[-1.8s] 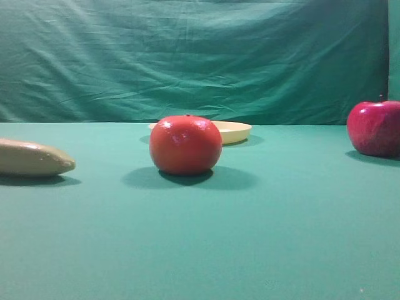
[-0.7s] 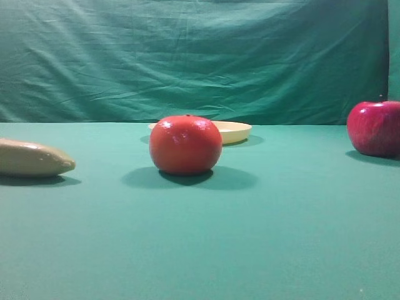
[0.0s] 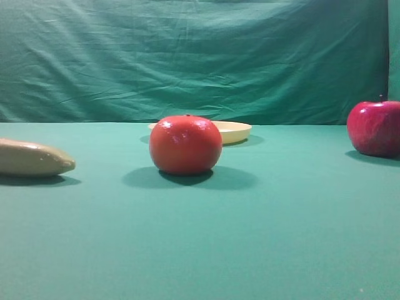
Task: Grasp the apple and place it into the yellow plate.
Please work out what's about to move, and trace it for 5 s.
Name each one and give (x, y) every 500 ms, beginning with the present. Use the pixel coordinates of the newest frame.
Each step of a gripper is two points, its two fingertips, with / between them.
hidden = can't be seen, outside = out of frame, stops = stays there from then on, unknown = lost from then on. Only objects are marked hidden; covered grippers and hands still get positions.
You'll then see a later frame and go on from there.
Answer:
red apple: (379, 129) (379, 129) (379, 129) (379, 129) (379, 129) (379, 129) (379, 129) (381, 129) (369, 107) (274, 51) (213, 106)
black robot gripper: outside outside outside outside outside (376, 50)/(399, 49) (360, 76)/(399, 75) (350, 128)/(399, 125) (338, 116)/(399, 112) (248, 57)/(299, 51) (191, 112)/(233, 106)

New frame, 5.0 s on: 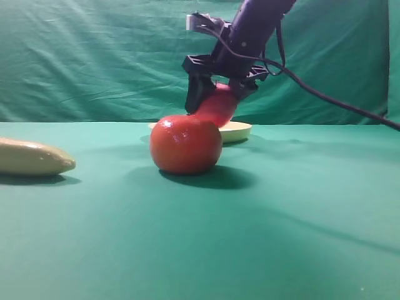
red apple: (213, 106) (210, 110) (205, 114) stops
black robot gripper: (191, 112)/(233, 106) (189, 110)/(231, 105) (188, 95)/(230, 92) outside outside outside outside outside outside outside outside

